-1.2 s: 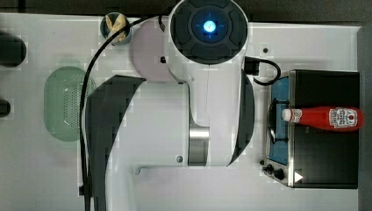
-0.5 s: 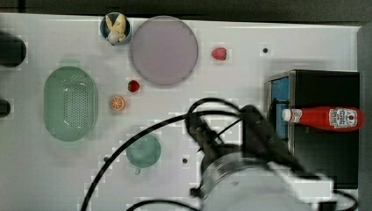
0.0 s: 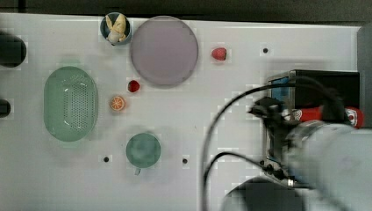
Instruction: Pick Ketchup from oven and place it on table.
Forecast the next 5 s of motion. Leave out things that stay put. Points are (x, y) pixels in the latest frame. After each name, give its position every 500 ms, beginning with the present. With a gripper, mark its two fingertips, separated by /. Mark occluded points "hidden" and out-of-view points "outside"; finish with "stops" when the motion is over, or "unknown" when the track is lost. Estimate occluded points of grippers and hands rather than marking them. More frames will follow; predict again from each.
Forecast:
red ketchup bottle: (324, 118) (324, 118) (324, 118) (324, 118) (324, 118) (327, 118) (320, 111) (277, 101) (232, 96) hidden hidden
gripper: (278, 153)/(261, 114) (322, 151)/(316, 116) (351, 144)/(348, 110) (339, 135)/(338, 105) (337, 137)/(338, 108) (342, 133)/(344, 112) (351, 130)/(350, 109) (310, 104)/(302, 78) (225, 85)/(208, 63) (181, 107)/(165, 90) (197, 126)/(187, 110)

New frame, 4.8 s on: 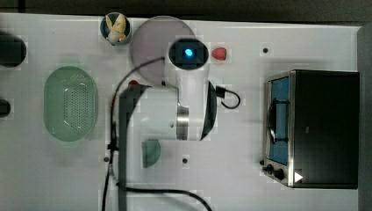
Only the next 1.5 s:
gripper: (189, 118)/(178, 101) (205, 132)/(195, 117) (200, 132)/(188, 113) (196, 120)/(181, 96)

